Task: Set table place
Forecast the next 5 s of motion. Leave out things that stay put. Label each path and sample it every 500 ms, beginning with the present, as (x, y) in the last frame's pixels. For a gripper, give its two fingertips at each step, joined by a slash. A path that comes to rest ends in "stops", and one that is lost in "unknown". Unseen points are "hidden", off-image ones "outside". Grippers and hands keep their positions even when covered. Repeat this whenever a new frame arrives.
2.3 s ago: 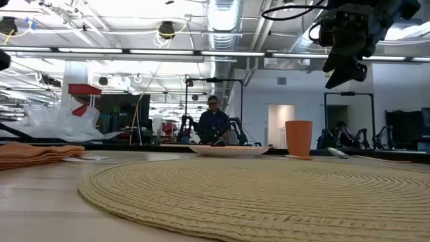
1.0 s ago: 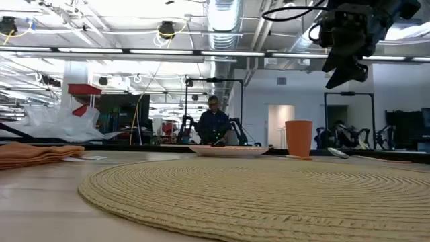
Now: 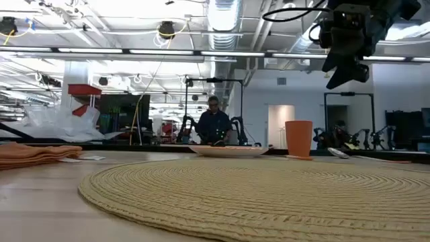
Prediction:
right gripper: (322, 71)/(328, 88) (325, 73)/(330, 89) (325, 73)/(330, 89) (325, 73)/(330, 89) (325, 73)/(330, 89) (325, 75)/(331, 91) stops

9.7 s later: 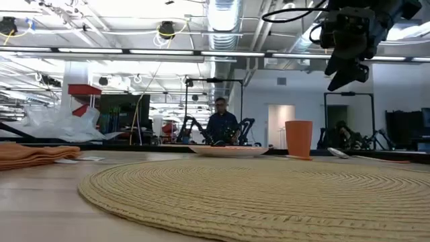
metal fork: hidden hidden hidden hidden hidden hidden hidden (19, 138) (24, 146) (26, 147) (21, 147)
left gripper: outside outside outside outside outside outside outside (0, 130)/(0, 133) (0, 138)/(1, 139) (0, 143)/(12, 143) (29, 96)/(48, 101)
right gripper: (325, 74)/(329, 90) (326, 76)/(330, 92) (327, 79)/(332, 93) (330, 81)/(335, 95) stops

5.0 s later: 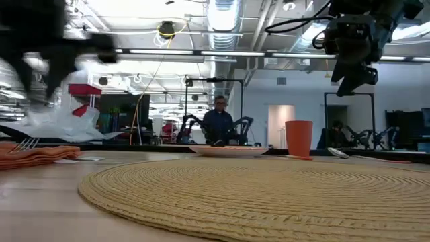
round woven placemat: (275, 192) (275, 192) (275, 192) (275, 192) (275, 192) (275, 192) (275, 192) (275, 192) (275, 192) (275, 192) (265, 195)
orange-handled knife: (293, 157) (293, 157) (293, 157) (293, 157) (293, 157) (295, 157) (299, 157) (314, 159) (329, 161) (332, 161) (335, 161)
left gripper: (29, 96)/(48, 101) (167, 96)/(171, 95) (190, 79)/(194, 78) (193, 79)/(197, 77) (191, 82)/(195, 80) (191, 83)/(195, 81) (189, 85)/(193, 83) (189, 86)/(193, 84) (200, 90)/(204, 88) (252, 112)/(257, 109) (266, 153)/(272, 149)
right gripper: (331, 81)/(338, 95) (311, 85)/(325, 93) (339, 107)/(354, 111) (315, 136)/(332, 137) (292, 155)/(309, 155) (293, 156)/(304, 156) (298, 157)/(301, 157) (310, 157)/(314, 157) (323, 157)/(327, 157) (324, 157)/(327, 157) (321, 151)/(325, 151)

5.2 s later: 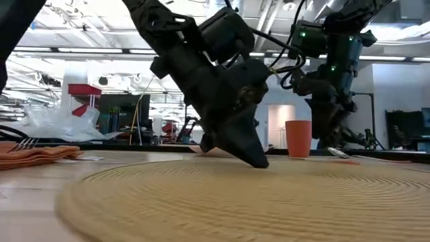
round woven placemat: (259, 197) (255, 198) (255, 198) (255, 198) (255, 198) (246, 199) (228, 199) (204, 198) (187, 195) (182, 190) (178, 186)
orange-handled knife: (335, 161) (335, 162) (336, 162) (340, 162) (340, 163) hidden hidden hidden (405, 197) (389, 193) (376, 190)
left gripper: (262, 168)/(268, 165) (260, 168)/(266, 165) (260, 168)/(266, 165) (260, 168)/(266, 165) (260, 168)/(266, 166) (256, 168)/(262, 166) (228, 167)/(234, 166) (186, 167)/(193, 166) (163, 166)/(170, 166) (168, 166)/(176, 166) (173, 166)/(180, 165)
right gripper: (318, 147)/(322, 147) (319, 161)/(325, 161) (327, 157)/(332, 157) (340, 146)/(347, 146) (328, 158)/(335, 158) (326, 151)/(332, 151) (328, 146)/(335, 147) (331, 146)/(338, 147) (327, 142)/(335, 143) (313, 132)/(321, 133) (302, 124)/(310, 125)

